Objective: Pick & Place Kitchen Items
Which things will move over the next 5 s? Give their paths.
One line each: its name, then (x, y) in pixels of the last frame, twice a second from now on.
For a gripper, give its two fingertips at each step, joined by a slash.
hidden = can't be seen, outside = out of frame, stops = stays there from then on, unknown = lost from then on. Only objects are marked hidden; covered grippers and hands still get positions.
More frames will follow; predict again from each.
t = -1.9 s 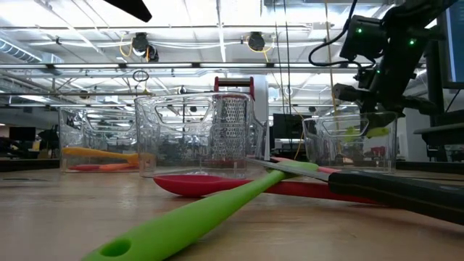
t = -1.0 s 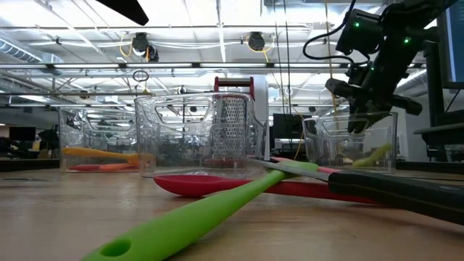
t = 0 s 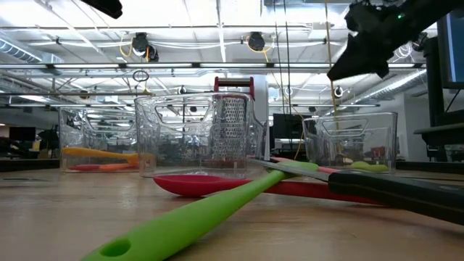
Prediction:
steel-bladed knife: (17, 180) (17, 180) (17, 180) (17, 180) (17, 180) (14, 181) (8, 184) (7, 186) hidden hidden hidden
robot's left gripper: (120, 19)/(119, 16) (68, 54)/(74, 44) outside outside outside outside outside outside outside outside outside
robot's right gripper: (329, 72)/(331, 74) (324, 54)/(325, 58) (326, 42)/(325, 44) (325, 40)/(325, 43) (325, 40)/(325, 43) (325, 40)/(324, 43) (325, 40)/(324, 43) (325, 40)/(324, 43) (325, 40)/(324, 43) (323, 33)/(322, 36) (323, 32)/(322, 36)

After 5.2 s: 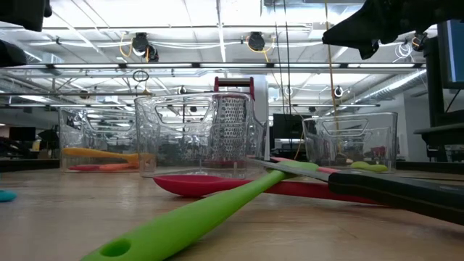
teal spatula: (5, 196) (5, 196) (5, 196) hidden hidden hidden hidden hidden hidden (191, 2) hidden
robot's left gripper: outside outside outside outside outside outside outside outside outside outside (179, 12)/outside
robot's right gripper: (323, 32)/(322, 36) (323, 32)/(322, 36) (326, 46)/(326, 49) (325, 31)/(324, 35) outside outside outside (191, 14)/outside (183, 17)/outside (186, 18)/(186, 15) (193, 33)/(193, 30)

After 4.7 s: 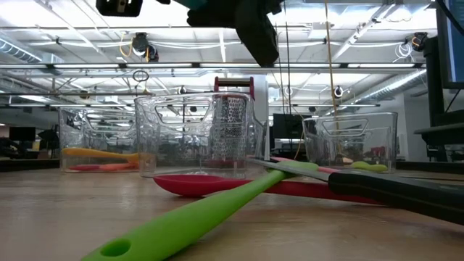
robot's left gripper: outside (186, 14)/outside outside outside outside outside outside outside outside outside outside
robot's right gripper: (191, 24)/(192, 22) (198, 49)/(198, 47) (188, 43)/(188, 42) outside outside outside outside outside outside outside outside

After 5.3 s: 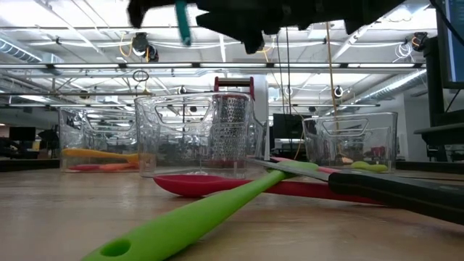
teal spatula: (182, 16) (138, 48) (130, 85) (119, 114) (111, 127) (109, 137) (108, 150) (107, 154) (107, 158) (106, 162) (106, 162)
robot's left gripper: outside (152, 64)/(152, 63) (135, 106)/(135, 106) (127, 132)/(127, 132) (114, 142)/(115, 142) (113, 147)/(114, 146) (110, 151)/(114, 151) (108, 148)/(119, 146) (119, 107)/(127, 101) (133, 48)/(132, 37) (126, 26)/(120, 14)
robot's right gripper: outside/(197, 16) outside/(200, 8) outside/(201, 9) outside/(202, 14) (207, 1)/(203, 15) (207, 1)/(203, 15) (207, 1)/(203, 15) (207, 1)/(203, 15) (211, 14)/(207, 27) (259, 97)/(252, 105) (312, 92)/(310, 99)

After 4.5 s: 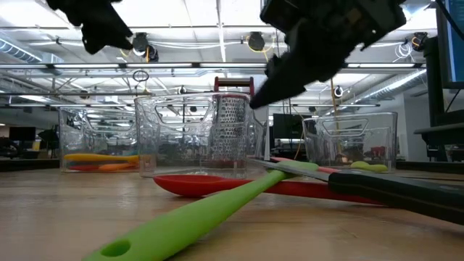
pink spatula: (319, 169) (319, 169) (319, 169) (319, 169) (319, 169) (319, 169) (320, 155) (321, 133) (309, 64) (328, 1) hidden
clear plastic bin: (200, 136) (200, 136) (200, 136) (200, 136) (200, 136) (200, 136) (196, 135) (190, 135) stops
robot's left gripper: (133, 48)/(132, 37) (126, 26)/(120, 14) (117, 30)/(107, 17) (99, 29)/(86, 16) (98, 29)/(85, 16) (96, 27)/(82, 13) (97, 25)/(83, 10) (97, 25)/(83, 10) (99, 17)/outside outside outside
robot's right gripper: (259, 97)/(252, 105) (312, 92)/(310, 99) (319, 110)/(321, 113) (330, 134)/(335, 136) (316, 139)/(323, 141) (315, 163)/(322, 163) (322, 186)/(328, 183) (315, 152)/(317, 152) (294, 68)/(294, 70) outside outside

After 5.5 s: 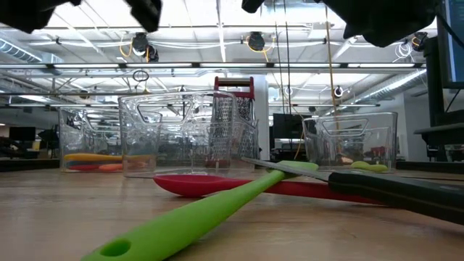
pink spatula: hidden hidden hidden hidden hidden hidden hidden hidden hidden (232, 19) (192, 25)
robot's left gripper: outside outside outside outside outside outside outside outside outside (242, 8)/(242, 7) (202, 18)/(202, 17)

